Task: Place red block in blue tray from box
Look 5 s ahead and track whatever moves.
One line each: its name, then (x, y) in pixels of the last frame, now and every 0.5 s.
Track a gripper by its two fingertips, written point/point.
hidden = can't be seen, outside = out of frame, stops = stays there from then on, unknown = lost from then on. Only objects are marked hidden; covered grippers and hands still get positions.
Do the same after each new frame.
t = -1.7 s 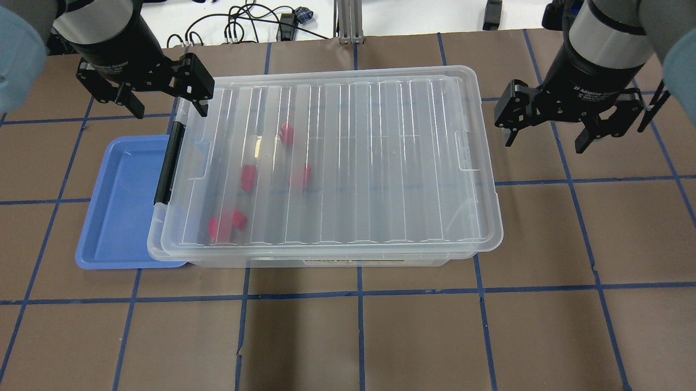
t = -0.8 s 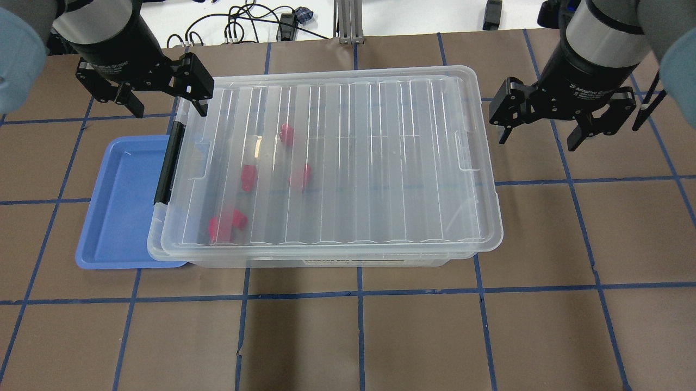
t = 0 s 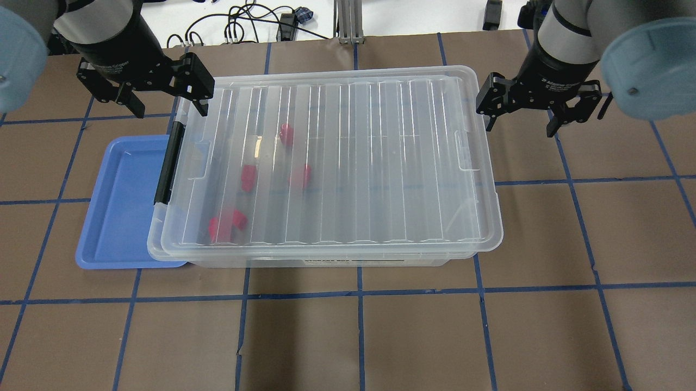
clear plastic lid: (333, 160) (333, 160) (333, 160) (337, 159) (347, 158) (369, 157) (391, 156) (412, 156) (425, 155) (431, 155) (432, 155)
robot's left gripper: (145, 113)/(204, 111) (147, 115)/(205, 113) (146, 113)/(204, 111) (143, 112)/(200, 110) (143, 113)/(201, 111) (147, 117)/(204, 114) (151, 120)/(207, 118) (151, 118)/(206, 117) (173, 119)/(223, 119) (195, 127)/(241, 125) (206, 141)/(249, 139)
robot's right gripper: (485, 128)/(538, 133) (476, 137)/(524, 141) (473, 140)/(520, 145) (475, 141)/(522, 146) (492, 136)/(539, 141) (513, 134)/(561, 137) (536, 132)/(583, 134) (558, 134)/(606, 133) (571, 135)/(619, 132) (576, 134)/(625, 131) (578, 134)/(627, 130)

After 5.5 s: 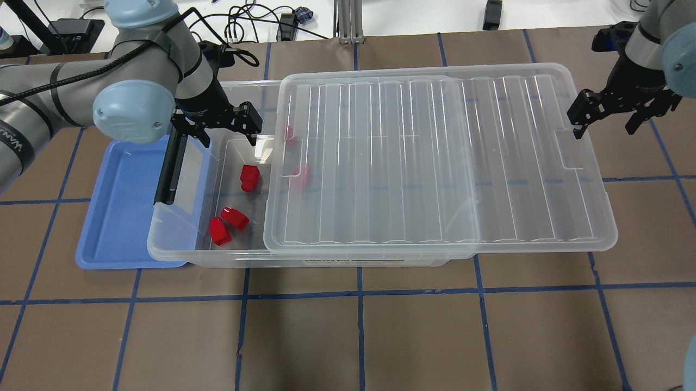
red block: (249, 178) (249, 178) (249, 178) (249, 178) (249, 178) (249, 178) (249, 179) (246, 174) (234, 147) (207, 131) (170, 143)
robot's left gripper: (210, 143)/(253, 141) (212, 144)/(254, 142) (210, 142)/(252, 141) (218, 149)/(257, 148) (226, 164)/(263, 163) (230, 168)/(266, 168) (233, 170)/(265, 171) (242, 170)/(255, 170) (232, 143)/(247, 143) (206, 108)/(223, 108) (155, 100)/(173, 102)
robot's right gripper: (579, 135)/(628, 130) (580, 135)/(629, 130) (581, 135)/(629, 130) (582, 136)/(631, 131) (585, 135)/(634, 130) (598, 117)/(652, 111) (607, 114)/(664, 107) (609, 117)/(666, 111) (608, 120)/(666, 114) (607, 123)/(664, 117) (606, 126)/(663, 120)

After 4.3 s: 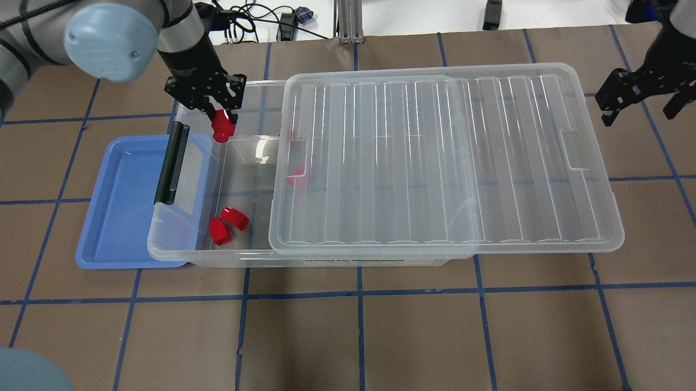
clear plastic lid: (438, 155) (438, 155) (438, 155) (438, 155) (438, 155) (438, 155) (438, 155) (438, 155) (438, 155) (434, 155) (421, 156)
red block: (223, 126) (185, 138) (147, 150) (109, 161) (123, 177) (137, 188) stops
robot's left gripper: (218, 121)/(234, 121) (184, 100)/(202, 101) (119, 111)/(135, 112) (106, 152)/(119, 154) (122, 176)/(135, 178) (113, 161)/(137, 164) (89, 116)/(132, 120) (134, 95)/(187, 96) (157, 109)/(215, 107) (150, 113)/(208, 109) (150, 113)/(208, 110)
robot's right gripper: (608, 121)/(665, 115) (607, 125)/(663, 119) (606, 127)/(662, 121) (605, 128)/(662, 122) (605, 129)/(661, 123) (604, 128)/(660, 122) (615, 133)/(671, 129) (628, 149)/(681, 144) (616, 155)/(667, 151) (601, 152)/(651, 153) (578, 151)/(627, 153)

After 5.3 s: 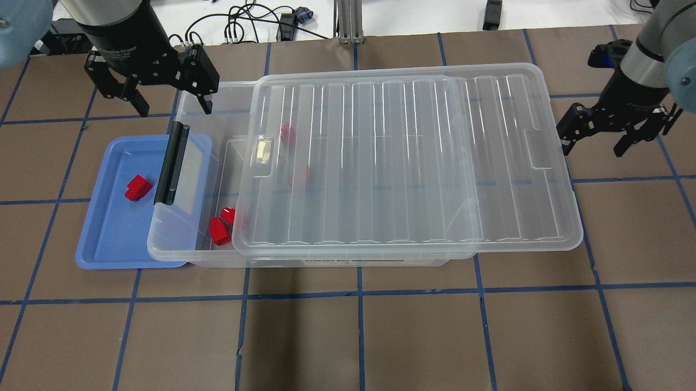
clear plastic lid: (402, 156) (360, 157) (347, 159) (337, 161) (330, 162) stops
robot's left gripper: (149, 112)/(207, 109) (149, 111)/(207, 108) (149, 110)/(207, 107) (149, 110)/(207, 107) (149, 111)/(207, 108) (147, 111)/(205, 108) (145, 110)/(203, 106) (147, 108)/(204, 103) (147, 108)/(205, 104) (147, 106)/(205, 102) (148, 99)/(205, 95)
robot's right gripper: (558, 151)/(607, 153) (521, 151)/(569, 155) (504, 154)/(552, 156) (498, 155)/(546, 156) (491, 154)/(539, 156) (504, 135)/(555, 137) (506, 132)/(566, 138) (496, 140)/(558, 145) (497, 133)/(559, 139) (500, 134)/(563, 138) (507, 137)/(572, 140)

